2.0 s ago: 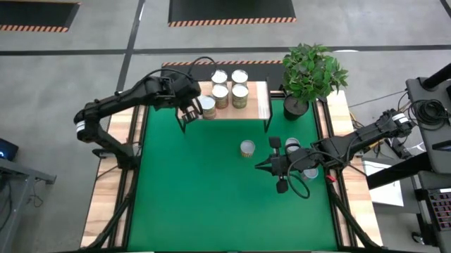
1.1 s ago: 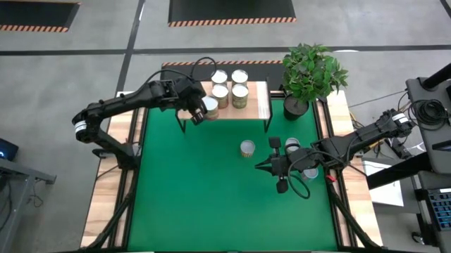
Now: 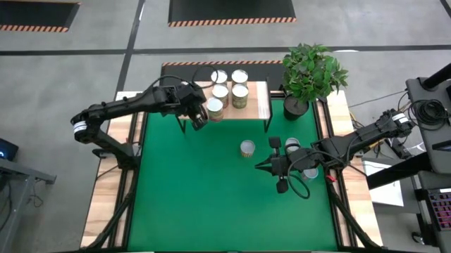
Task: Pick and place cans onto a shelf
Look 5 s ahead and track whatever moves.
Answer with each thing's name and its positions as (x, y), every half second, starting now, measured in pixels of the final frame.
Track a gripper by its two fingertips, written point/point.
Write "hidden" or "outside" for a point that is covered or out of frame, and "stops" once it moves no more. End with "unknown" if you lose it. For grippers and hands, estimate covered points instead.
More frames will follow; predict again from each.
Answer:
small orange can: (247, 149) (247, 149) (247, 149) (247, 149) (247, 149) (247, 149) (247, 149) (247, 149) (244, 150) (238, 156) (237, 157)
robot's left gripper: (200, 108)/(200, 108) (210, 110)/(210, 110) (213, 109)/(213, 109) (211, 118)/(211, 118) (218, 163)/(218, 163) (211, 175)/(211, 175) (209, 165)/(209, 165) (209, 164)/(209, 164) (209, 164)/(209, 164) (219, 164)/(219, 170) (227, 155)/(228, 172)
robot's right gripper: (255, 167)/(255, 167) (255, 167)/(255, 167) (255, 167)/(255, 167) (255, 167)/(255, 167) (254, 167)/(254, 167) (258, 162)/(258, 162) (255, 159)/(258, 153) (246, 156)/(254, 144) (241, 153)/(246, 145) (236, 160)/(240, 151) (235, 164)/(238, 153)

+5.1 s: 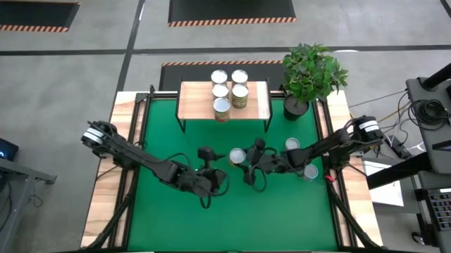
small orange can: (237, 157) (235, 163) (233, 168) (233, 168) (233, 168) (237, 169) (238, 166) (239, 162) (232, 163) (227, 166) (223, 163)
robot's left gripper: (225, 156)/(227, 173) (219, 157)/(224, 175) (220, 160)/(225, 177) (228, 165)/(233, 181) (228, 161)/(234, 177) (230, 162)/(236, 177) (229, 160)/(234, 176) (228, 159)/(233, 175) (226, 159)/(231, 175) (224, 155)/(230, 170) (222, 156)/(223, 159)
robot's right gripper: (235, 163)/(238, 152) (228, 171)/(232, 160) (228, 173)/(233, 158) (240, 171)/(244, 154) (240, 172)/(244, 156) (240, 173)/(244, 156) (239, 174)/(242, 161) (242, 165)/(242, 165) (244, 167)/(244, 167) (243, 168)/(243, 168) (237, 169)/(237, 169)

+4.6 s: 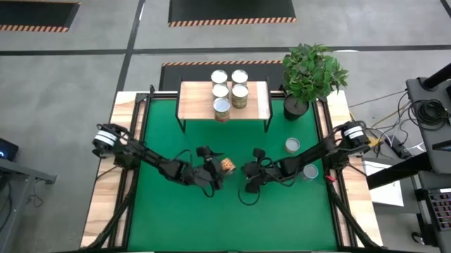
small orange can: (226, 167) (222, 162) (217, 163) (213, 169) (216, 178) (226, 194) (238, 208) (251, 220) (248, 211) (248, 201) (250, 194)
robot's left gripper: (224, 154)/(229, 168) (222, 157)/(222, 157) (219, 152)/(219, 152) (200, 163)/(200, 163) (208, 171)/(208, 171) (206, 180)/(206, 180) (210, 185)/(210, 185) (224, 194)/(224, 194) (228, 199)/(228, 199) (233, 201)/(233, 203) (250, 194)/(250, 209)
robot's right gripper: (241, 168)/(241, 168) (235, 170)/(235, 170) (233, 170)/(233, 170) (226, 174)/(226, 174) (215, 178)/(215, 178) (209, 173)/(209, 173) (224, 177)/(224, 177) (256, 226)/(256, 225) (250, 220)/(250, 220) (250, 209)/(250, 209) (263, 204)/(263, 204)

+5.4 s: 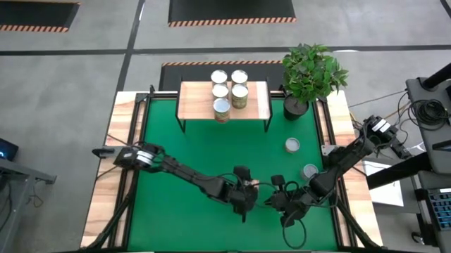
small orange can: (251, 188) (249, 180) (232, 161) (205, 129) (195, 114) stops
robot's left gripper: (252, 181)/(251, 196) (251, 174)/(251, 186) (237, 160)/(241, 173) (195, 121)/(207, 130) (188, 105)/(201, 112) (192, 105)/(205, 111) (192, 105)/(204, 110) (192, 105)/(204, 110) (191, 105)/(205, 110) (191, 104)/(204, 109) (190, 98)/(205, 103)
robot's right gripper: (265, 204)/(265, 204) (264, 202)/(264, 202) (262, 198)/(262, 198) (256, 197)/(256, 197) (252, 191)/(252, 191) (251, 187)/(251, 187) stops

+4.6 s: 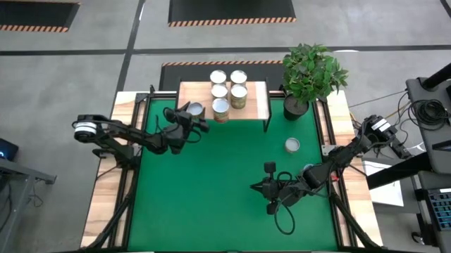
small orange can: (196, 111) (196, 111) (196, 111) (196, 111) (196, 110) (195, 107) (195, 105) (195, 104) (194, 98) stops
robot's left gripper: (190, 103)/(204, 107) (189, 97)/(203, 101) (185, 96)/(200, 103) (192, 110)/(199, 122) (195, 124)/(196, 125) (192, 112)/(192, 112) (195, 102)/(195, 102) (194, 99)/(194, 99) (192, 88)/(192, 88) (205, 108)/(205, 108) (203, 132)/(203, 132)
robot's right gripper: (251, 187)/(251, 187) (251, 186)/(251, 186) (251, 186)/(251, 186) (251, 186)/(251, 186) (251, 186)/(251, 186) (251, 186)/(251, 186) (251, 186)/(251, 186) (251, 186)/(251, 186) (251, 186)/(251, 186) (261, 177)/(261, 177) (283, 156)/(283, 156)

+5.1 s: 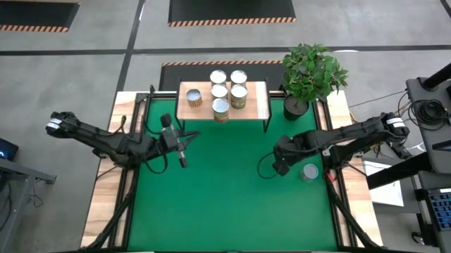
small pink-labelled can: (309, 173) (309, 173) (310, 173) (307, 174) (305, 175) hidden hidden hidden (237, 164) stops
robot's left gripper: (200, 132)/(200, 132) (197, 131)/(197, 131) (197, 132)/(197, 132) (197, 132)/(197, 132) (197, 132)/(197, 132) (197, 132)/(197, 132) (197, 132)/(197, 132) (197, 132)/(197, 132) (197, 132)/(197, 132) (199, 135)/(199, 135) (211, 149)/(211, 149)
robot's right gripper: (285, 159)/(285, 159) (304, 174)/(306, 173) (304, 176)/(317, 170) (303, 177)/(318, 169) (296, 177)/(309, 171) (287, 173)/(298, 168) (254, 174)/(263, 166) (235, 169)/(241, 158) (231, 169)/(238, 155) (242, 168)/(247, 152) (251, 168)/(254, 157)

